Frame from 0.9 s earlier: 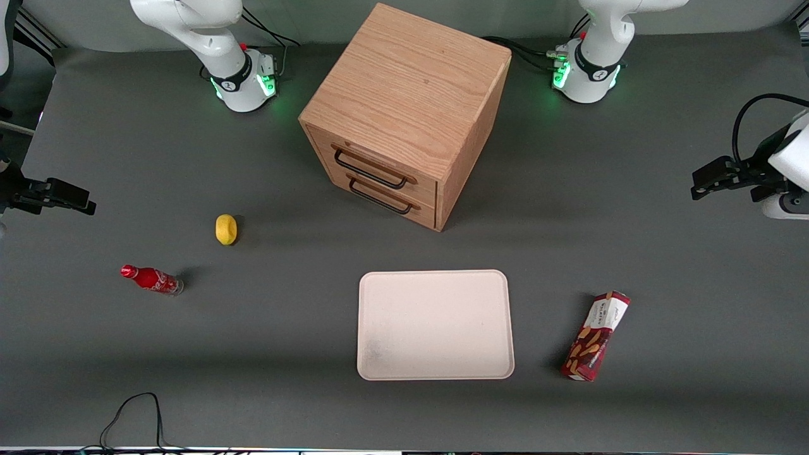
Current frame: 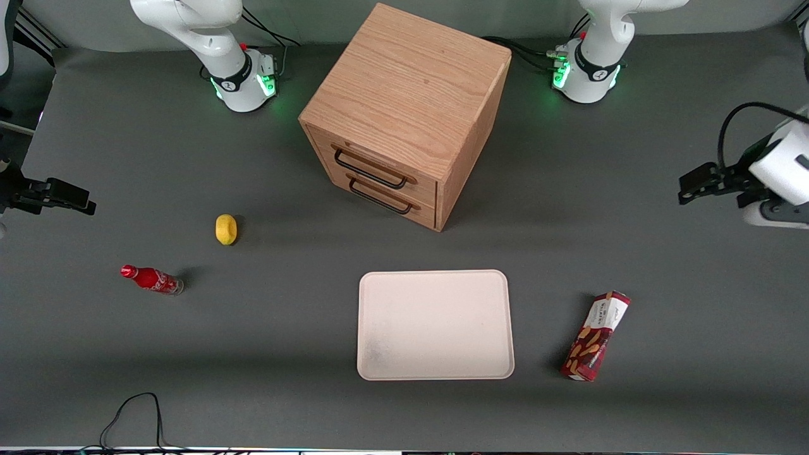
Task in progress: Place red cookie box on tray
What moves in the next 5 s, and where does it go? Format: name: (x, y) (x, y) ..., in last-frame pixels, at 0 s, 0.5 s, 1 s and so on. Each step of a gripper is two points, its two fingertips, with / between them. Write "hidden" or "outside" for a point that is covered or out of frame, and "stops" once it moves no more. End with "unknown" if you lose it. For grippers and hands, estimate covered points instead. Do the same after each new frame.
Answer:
red cookie box: (597, 336) (597, 336) (597, 336) (597, 336) (597, 336) (597, 336) (597, 336) (597, 336) (601, 336) (636, 313) (661, 284)
gripper: (681, 200)/(735, 203) (634, 252)/(686, 258) (644, 294)/(697, 302) (652, 286)/(702, 319) (614, 298)/(652, 328) (592, 306)/(625, 332) (586, 319)/(618, 344) (593, 329)/(607, 340) (600, 335)/(601, 336) (641, 317)/(642, 317) (690, 273)/(691, 274)

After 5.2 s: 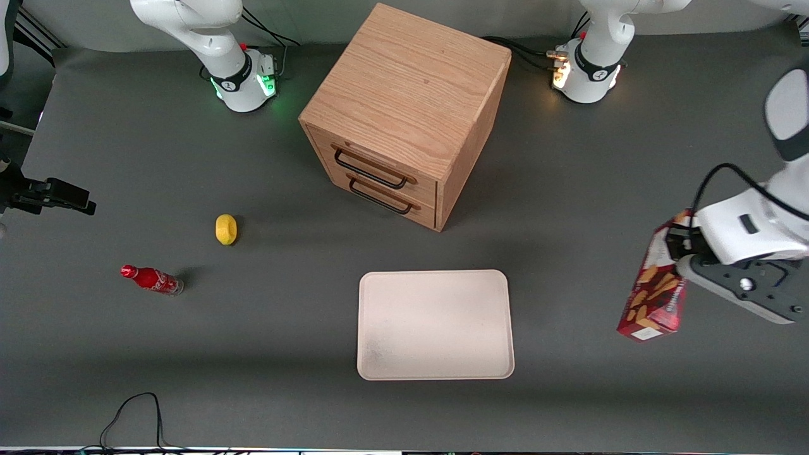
red cookie box: (660, 276) (553, 249) (517, 266) (495, 300) (493, 311) stops
gripper: (671, 270)/(673, 270) (552, 243)/(554, 243) (519, 261)/(520, 261) (495, 298)/(496, 298) (491, 310)/(492, 310) (492, 313)/(498, 313) (483, 315)/(518, 313) (508, 274)/(556, 270) (563, 230)/(615, 219) (641, 210)/(695, 204) (686, 195)/(739, 191)

